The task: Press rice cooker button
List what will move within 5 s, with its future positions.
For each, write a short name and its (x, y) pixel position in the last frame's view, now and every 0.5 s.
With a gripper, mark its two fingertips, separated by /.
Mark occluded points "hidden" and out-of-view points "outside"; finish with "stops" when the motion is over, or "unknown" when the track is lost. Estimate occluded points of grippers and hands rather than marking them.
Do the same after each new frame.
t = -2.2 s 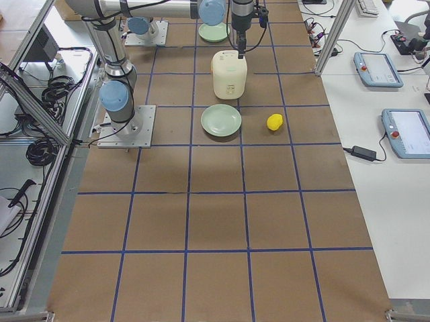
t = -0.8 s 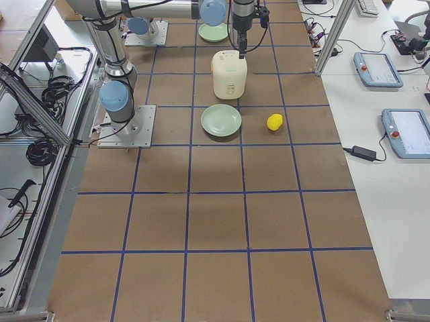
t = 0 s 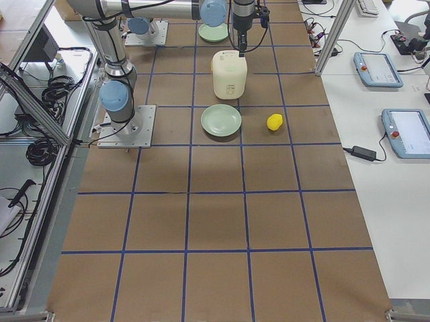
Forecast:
robot's right gripper: (240, 47)/(241, 58) (235, 60)/(235, 61) (231, 66)/(231, 66) (231, 66)/(231, 66) (232, 67)/(232, 67) (233, 68)/(233, 68) (233, 70)/(234, 70) (234, 71)/(234, 71) (236, 68)/(236, 68) (236, 52)/(236, 56) (244, 40)/(247, 54)

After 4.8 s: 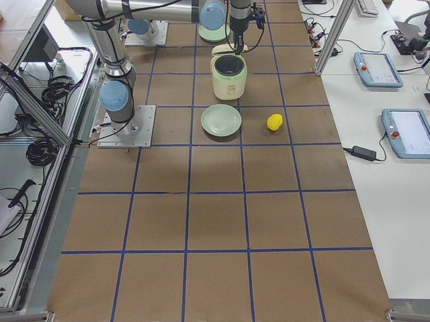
cream rice cooker: (229, 72) (229, 67) (228, 63) stops
robot's right gripper: (241, 43)/(243, 54) (246, 41)/(249, 55) (242, 44)/(245, 58) (236, 46)/(238, 60) (234, 44)/(237, 58) (238, 44)/(241, 58) (243, 50)/(245, 63) (240, 50)/(242, 64) (230, 46)/(232, 60) (231, 41)/(234, 55) (241, 42)/(244, 56)

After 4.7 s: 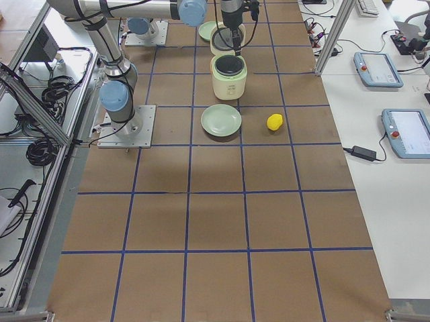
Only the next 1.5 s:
robot's right gripper: (235, 42)/(238, 56) (244, 42)/(247, 56) (240, 47)/(243, 60) (239, 49)/(241, 62)

